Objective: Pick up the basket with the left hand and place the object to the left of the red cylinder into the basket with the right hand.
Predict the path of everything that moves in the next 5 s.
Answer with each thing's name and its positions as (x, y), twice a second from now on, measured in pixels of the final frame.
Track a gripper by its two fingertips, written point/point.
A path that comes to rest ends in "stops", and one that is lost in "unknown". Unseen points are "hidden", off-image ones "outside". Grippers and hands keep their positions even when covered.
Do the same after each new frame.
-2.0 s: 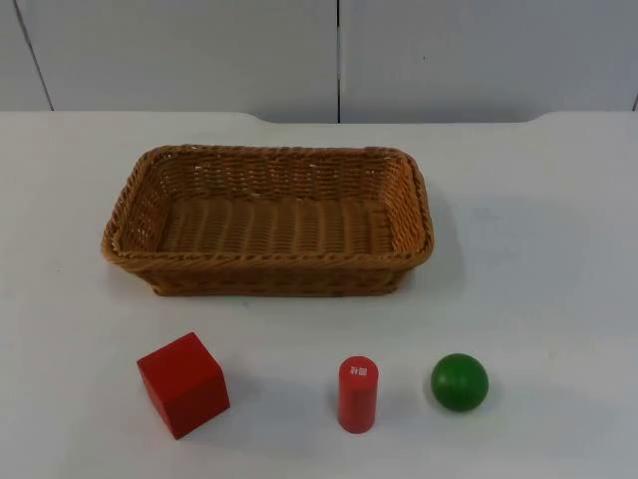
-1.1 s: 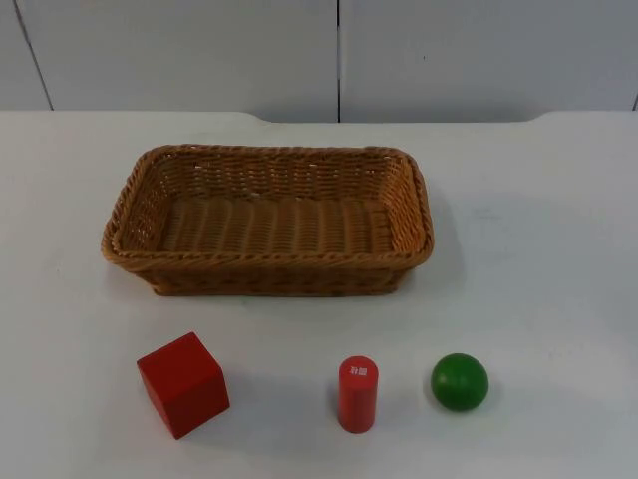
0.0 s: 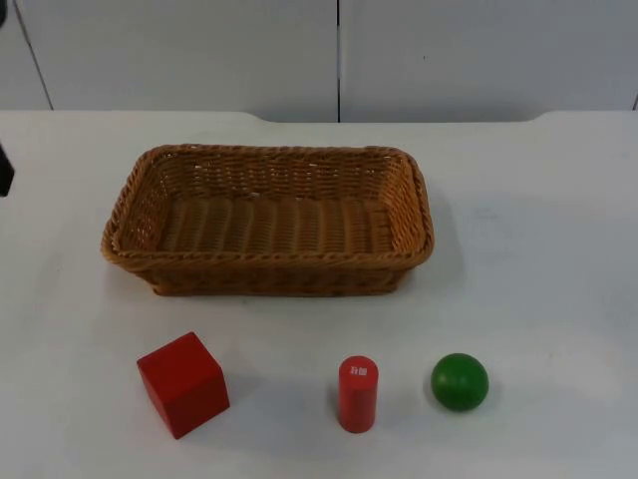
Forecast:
brown wicker basket: (268, 219) (268, 219) (268, 219) (284, 217) (330, 44) hidden hidden hidden hidden hidden hidden
red cube: (183, 385) (183, 385) (183, 385) (183, 385) (183, 385) (183, 385) (183, 385) (183, 385) (186, 386) (201, 393) (216, 399)
robot's left gripper: outside (9, 168)/(99, 161) (92, 207)/(166, 203) (152, 218)/(162, 217) (179, 41)/(189, 37) outside outside outside outside outside outside
robot's right gripper: outside outside outside outside outside outside (561, 305)/outside (254, 371)/(341, 299) (118, 400)/(205, 335) (150, 403)/(195, 369) (188, 428)/(239, 376)

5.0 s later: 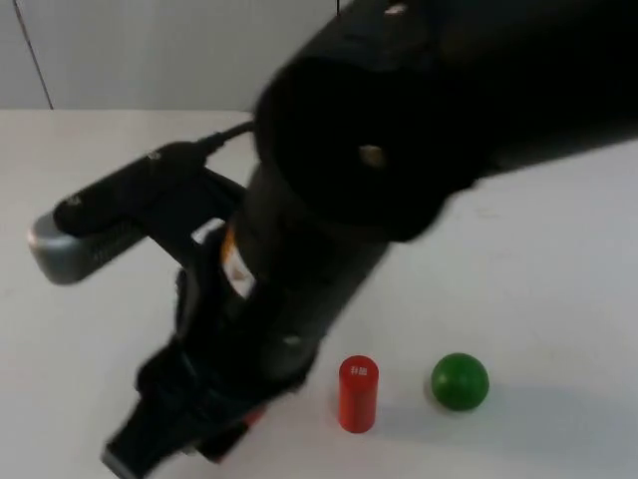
brown wicker basket: hidden (333, 18) (331, 22) (331, 22) (331, 22) (331, 22) (330, 27) (325, 45) (332, 79) (348, 125) (367, 158)
red cube: (216, 399) (288, 310) (338, 217) (380, 116) hidden hidden (418, 22) (417, 60) (421, 95) (431, 148) (450, 185)
robot's left gripper: outside (169, 3)/outside (170, 6)/outside (170, 6)/outside (170, 6)/outside (170, 6)/outside (170, 6)/outside (168, 6)/(179, 0) (179, 61)/(189, 55) (216, 140)/(225, 136) (262, 182)/(271, 178)
robot's right gripper: (188, 428)/(239, 376) (269, 362)/(326, 310) (318, 261)/(377, 212) (376, 72)/(443, 42) outside outside (396, 29)/(444, 21) (376, 4)/outside outside outside outside

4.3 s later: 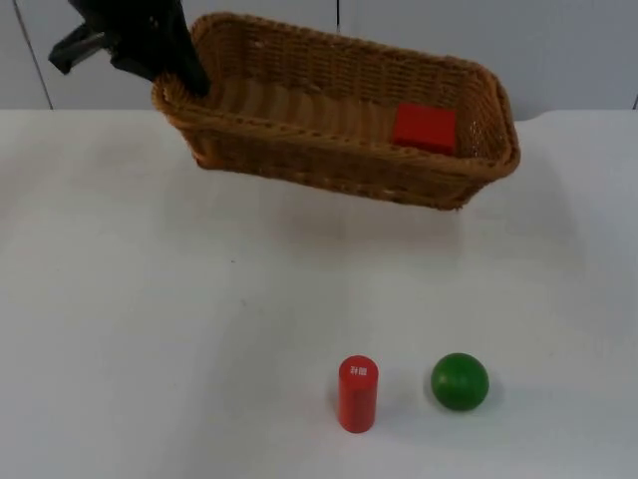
brown wicker basket: (340, 112) (360, 145) (379, 177) (392, 204) (377, 205) (365, 207) stops
red cube: (424, 134) (443, 170) (461, 206) (473, 234) (457, 228) (445, 224) stops
robot's left gripper: (195, 93)/(205, 88) (260, 179)/(269, 176) (264, 185)/(272, 182) (261, 192)/(270, 188) (227, 212)/(262, 198) (171, 158)/(244, 144) (19, 19)/(123, 20) outside outside outside outside

